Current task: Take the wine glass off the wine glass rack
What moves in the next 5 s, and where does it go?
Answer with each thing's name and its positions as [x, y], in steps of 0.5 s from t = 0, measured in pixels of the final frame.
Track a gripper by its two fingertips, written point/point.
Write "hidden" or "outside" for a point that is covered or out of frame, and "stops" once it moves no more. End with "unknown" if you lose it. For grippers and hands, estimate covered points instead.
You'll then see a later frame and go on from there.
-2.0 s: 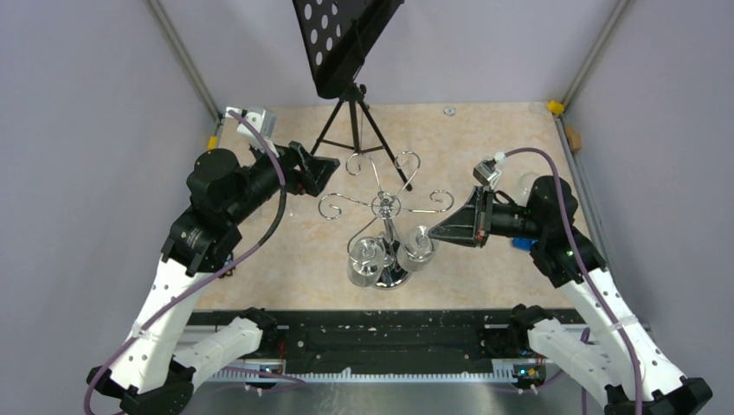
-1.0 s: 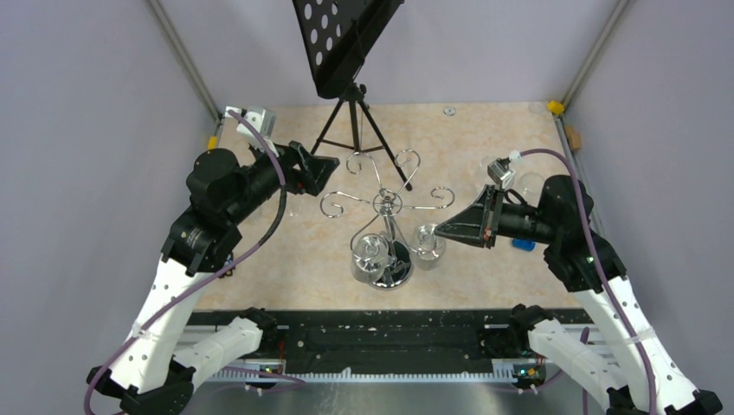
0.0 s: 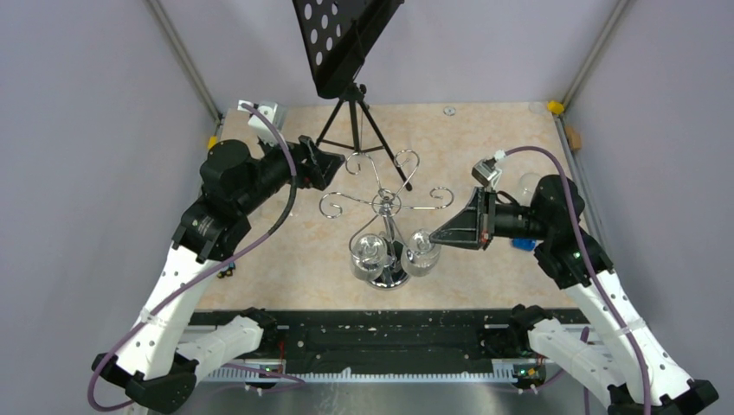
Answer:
clear patterned wine glass: [420, 253] [417, 250] [423, 230] [436, 230] [460, 217] [461, 166] [423, 111] [411, 111] [407, 121] [397, 126] [382, 125]
robot's left gripper: [315, 147]/[344, 155] [315, 146]/[343, 154] [313, 146]/[342, 155] [309, 146]/[338, 156] [315, 149]/[342, 160] [347, 139]/[365, 149] [376, 124]/[375, 129] [380, 118]/[369, 123] [378, 124]/[362, 131] [373, 134]/[373, 134] [368, 136]/[368, 136]
robot's right gripper: [430, 237]/[430, 237] [424, 234]/[424, 234] [431, 217]/[431, 217] [442, 220]/[442, 220] [468, 203]/[468, 203] [471, 154]/[471, 154] [440, 106]/[440, 106] [442, 108]/[442, 108] [444, 115]/[444, 115] [439, 117]/[439, 117] [429, 119]/[413, 128]

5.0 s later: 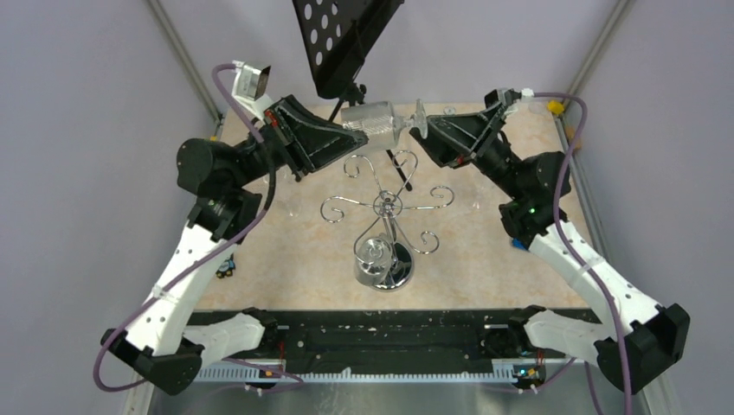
clear patterned wine glass: [381, 125] [336, 123] [284, 160] [292, 174] [307, 189] [317, 200] stops
robot's left gripper: [365, 134]/[365, 135] [335, 132]/[335, 132] [296, 160]/[296, 161] [305, 172]/[306, 172] [320, 186]/[321, 186] [327, 196]/[327, 196] [323, 194]/[332, 193] [305, 169]/[323, 167] [290, 164]/[319, 160] stops
robot's right gripper: [427, 119]/[413, 128] [454, 117]/[456, 122] [462, 122]/[469, 125] [462, 126]/[468, 130] [467, 136]/[473, 139] [475, 143]/[481, 146] [474, 144]/[480, 147] [440, 169]/[449, 164] [388, 215]/[395, 208] [370, 239]/[379, 229] [367, 252]/[375, 240]

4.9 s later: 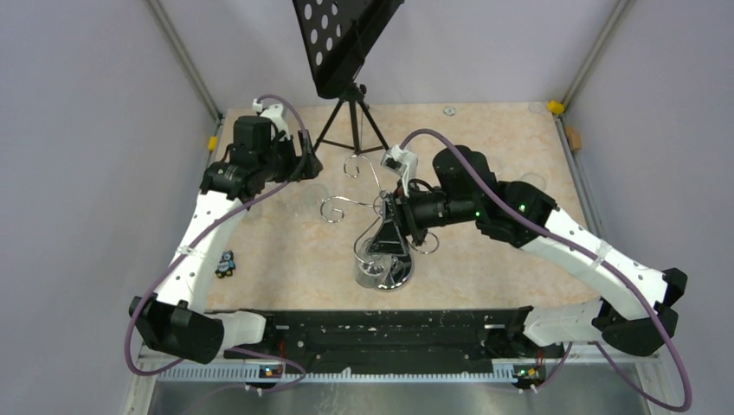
clear patterned wine glass: [372, 263] [372, 265] [369, 255] [366, 253] [364, 247] [368, 238] [372, 236] [380, 237] [389, 243] [397, 247] [405, 248]
robot's left gripper: [292, 168]/[320, 165] [293, 168]/[321, 165] [293, 167]/[321, 165] [294, 167]/[322, 165] [294, 167]/[322, 164] [289, 165]/[318, 163] [281, 162]/[310, 158] [275, 161]/[305, 156] [272, 160]/[302, 154] stops
robot's right gripper: [367, 249]/[375, 238] [369, 256]/[372, 250] [367, 247]/[367, 247] [364, 244]/[364, 244] [360, 237]/[360, 237] [366, 223]/[366, 223] [372, 220]/[372, 220] [379, 221]/[379, 221] [390, 220]/[390, 220] [399, 223]/[399, 223] [406, 225]/[406, 225]

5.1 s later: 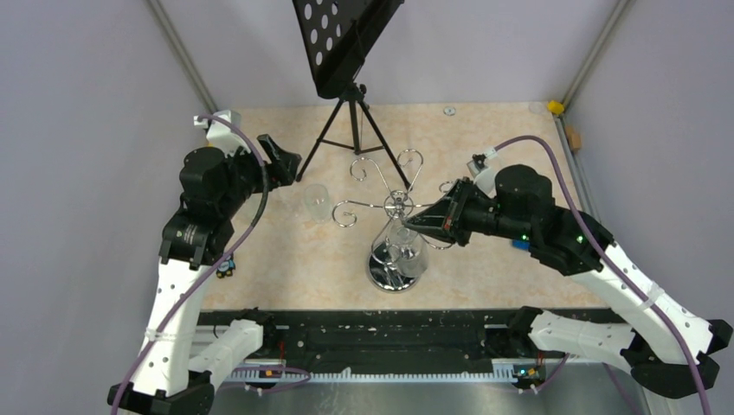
clear patterned wine glass: [407, 249] [418, 254] [428, 250] [421, 217] [387, 167] [357, 129] [353, 132] [348, 133] [327, 118] [307, 140] [288, 188]
robot's left gripper: [269, 160]/[298, 154] [273, 160]/[302, 157] [283, 155]/[310, 154] [293, 150]/[316, 150] [320, 129]/[318, 123] [330, 130]/[313, 128] [331, 130]/[318, 131] [318, 140]/[317, 140] [307, 121]/[307, 122] [310, 141]/[310, 141] [295, 181]/[295, 181]
robot's right gripper: [408, 223]/[408, 223] [416, 228]/[416, 228] [429, 227]/[429, 227] [432, 196]/[432, 196] [397, 136]/[397, 136] [379, 112]/[379, 112] [381, 112]/[381, 112] [391, 114]/[388, 115] [411, 105]/[409, 114] [446, 106]/[451, 112] [450, 111]/[459, 116]

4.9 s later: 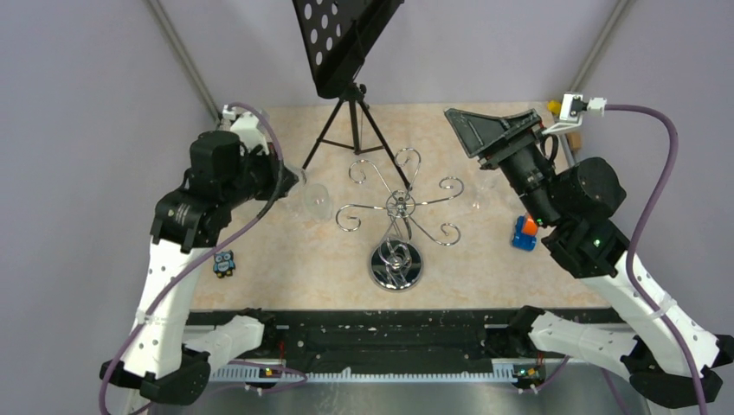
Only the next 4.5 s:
clear patterned wine glass: [288, 186] [288, 210] [320, 204] [343, 191] [354, 189] [358, 191] stops
robot's left gripper: [295, 176]/[296, 176] [297, 211]/[298, 211] [336, 201]/[336, 201] [354, 184]/[354, 184] [356, 187]/[357, 187] [358, 184]/[361, 184] [360, 182]/[367, 180] [307, 162]/[334, 160] [235, 180]/[267, 175] [187, 206]/[228, 194]
robot's right gripper: [451, 110]/[459, 115] [460, 112]/[469, 117] [478, 114]/[485, 119] [495, 119]/[502, 124] [491, 125]/[499, 131] [495, 127]/[502, 133] [495, 128]/[502, 134] [493, 137]/[526, 145] [569, 162]/[608, 178] [608, 177]/[645, 197]

